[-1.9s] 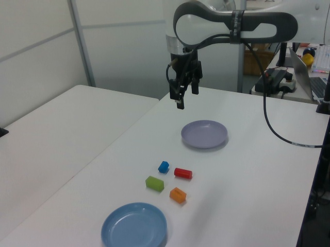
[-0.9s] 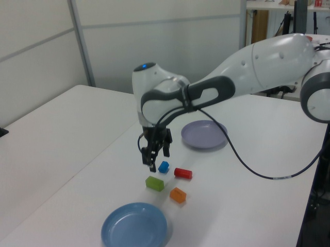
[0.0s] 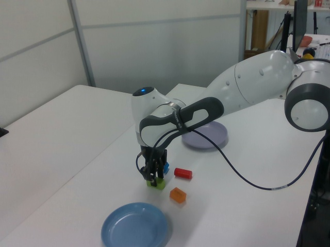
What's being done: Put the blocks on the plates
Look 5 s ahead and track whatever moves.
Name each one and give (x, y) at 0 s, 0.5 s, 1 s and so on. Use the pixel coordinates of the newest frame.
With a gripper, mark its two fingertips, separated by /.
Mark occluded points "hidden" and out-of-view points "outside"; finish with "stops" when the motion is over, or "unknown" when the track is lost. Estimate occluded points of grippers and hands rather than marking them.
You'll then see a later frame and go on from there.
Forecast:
green block: (156, 183) (154, 181) (136, 195) (130, 217) (125, 233) (122, 237) stops
gripper: (161, 177)/(154, 186) (158, 178)/(153, 183) (139, 192)/(134, 198) (130, 221)/(125, 229) (133, 216)/(124, 231) (144, 193)/(130, 211) (161, 181)/(151, 199) (186, 173)/(176, 189) (193, 177)/(179, 192) (193, 180)/(180, 193) (188, 175)/(173, 190)

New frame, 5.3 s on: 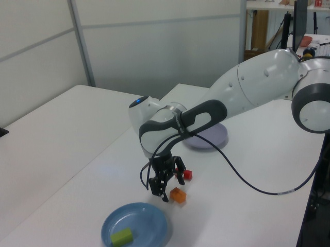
orange block: (178, 195) (178, 195) (174, 190) (161, 191) (146, 212) (144, 221) stops
blue block: hidden hidden hidden hidden (163, 167) (163, 167) (163, 167) (163, 167) (165, 166) (165, 165) (179, 147)
gripper: (182, 185)/(167, 201) (181, 192)/(171, 202) (178, 189)/(173, 195) (158, 189)/(153, 195) (143, 208)/(138, 216) (141, 210)/(131, 227) (152, 162)/(139, 178) (171, 158)/(161, 173) (166, 162)/(159, 171) (164, 164)/(159, 170) (176, 140)/(171, 145)

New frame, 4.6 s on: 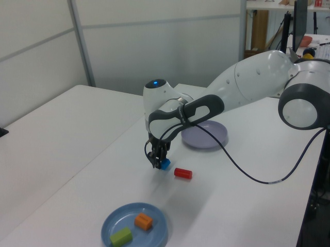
blue block: (164, 164) (183, 143) (198, 127) (196, 132) (196, 132) (196, 132) (196, 132) (196, 132) (196, 132) hidden (196, 132)
red cylinder block: (183, 173) (183, 173) (183, 173) (183, 173) (183, 173) (183, 173) (183, 173) (182, 174) (182, 168) (194, 143) (200, 138)
gripper: (164, 162)/(159, 168) (185, 132)/(180, 137) (197, 129)/(192, 133) (196, 127)/(189, 133) (195, 119)/(183, 129) (194, 143)/(185, 155) (190, 162)/(183, 175) (190, 171)/(187, 177) (188, 171)/(186, 176) (200, 141)/(198, 145) (209, 137)/(206, 141)

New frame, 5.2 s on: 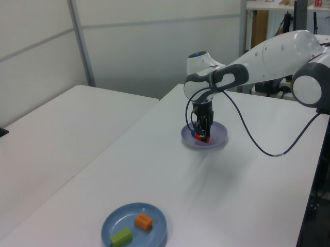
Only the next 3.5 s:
gripper: (208, 137)/(205, 141) (208, 131)/(200, 141) (187, 123)/(173, 134) (178, 118)/(162, 131) (189, 101)/(173, 115) (192, 92)/(176, 105) (205, 97)/(192, 111) (202, 94)/(192, 108)

